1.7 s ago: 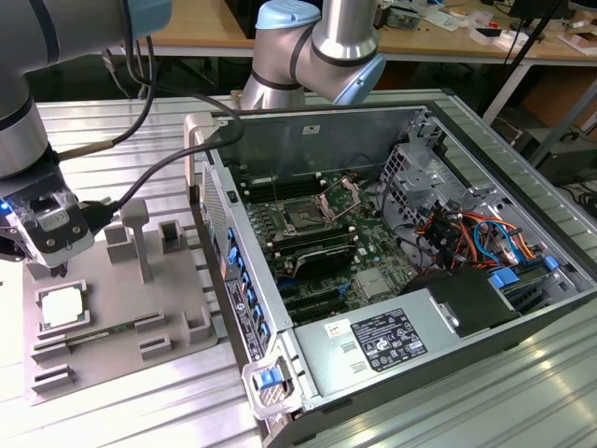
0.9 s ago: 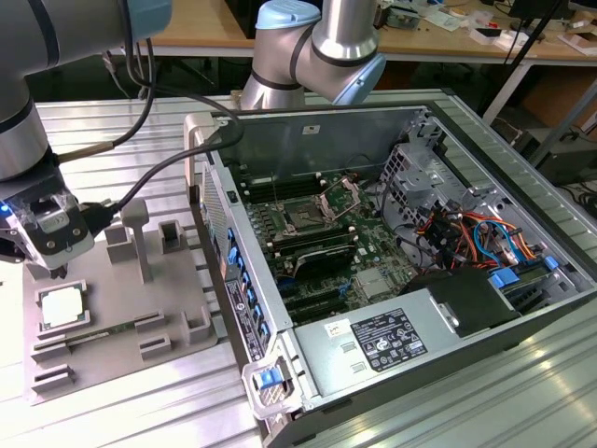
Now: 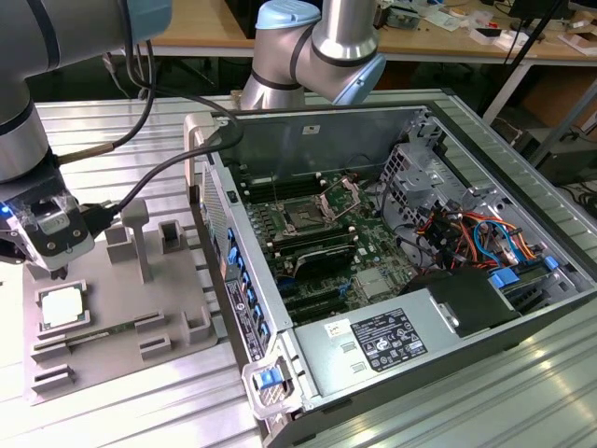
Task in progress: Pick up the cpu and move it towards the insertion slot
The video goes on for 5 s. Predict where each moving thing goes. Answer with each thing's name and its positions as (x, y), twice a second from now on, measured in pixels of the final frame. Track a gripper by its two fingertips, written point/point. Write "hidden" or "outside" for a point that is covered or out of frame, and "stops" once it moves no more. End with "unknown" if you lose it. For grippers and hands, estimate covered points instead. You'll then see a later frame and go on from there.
gripper: (62, 271)/(62, 271) (63, 272)/(62, 272) (63, 272)/(62, 273) (63, 273)/(63, 273) (64, 274)/(63, 274) (64, 275)/(63, 275) (65, 277)/(64, 277) (65, 277)/(64, 277) (64, 279)/(64, 279) (63, 281)/(63, 281) (62, 283)/(62, 283)

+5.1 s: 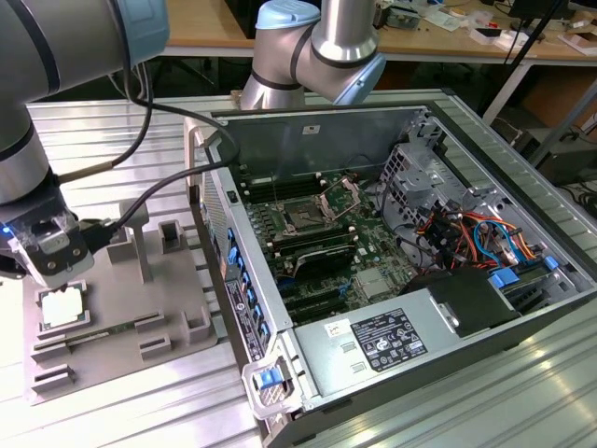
gripper: (62, 284)/(62, 284) (62, 285)/(61, 285) (61, 288)/(60, 288) (61, 290)/(60, 290) (62, 292)/(61, 292) (63, 294)/(62, 294) (63, 296)/(63, 296) (64, 297)/(63, 297) (65, 299)/(64, 299) stops

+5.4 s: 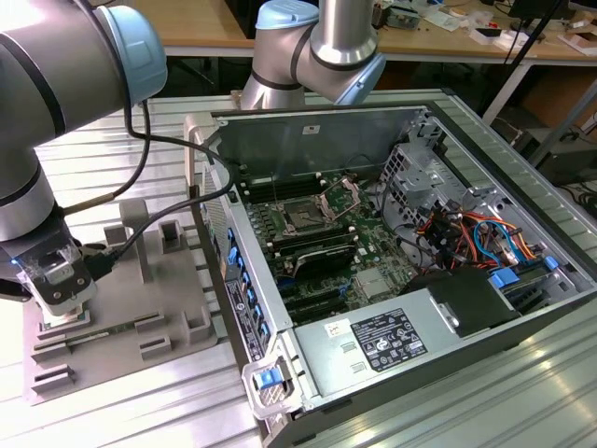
gripper: (66, 304)/(66, 304) (75, 302)/(57, 306) (91, 297)/(39, 311) (91, 299)/(40, 312) stops

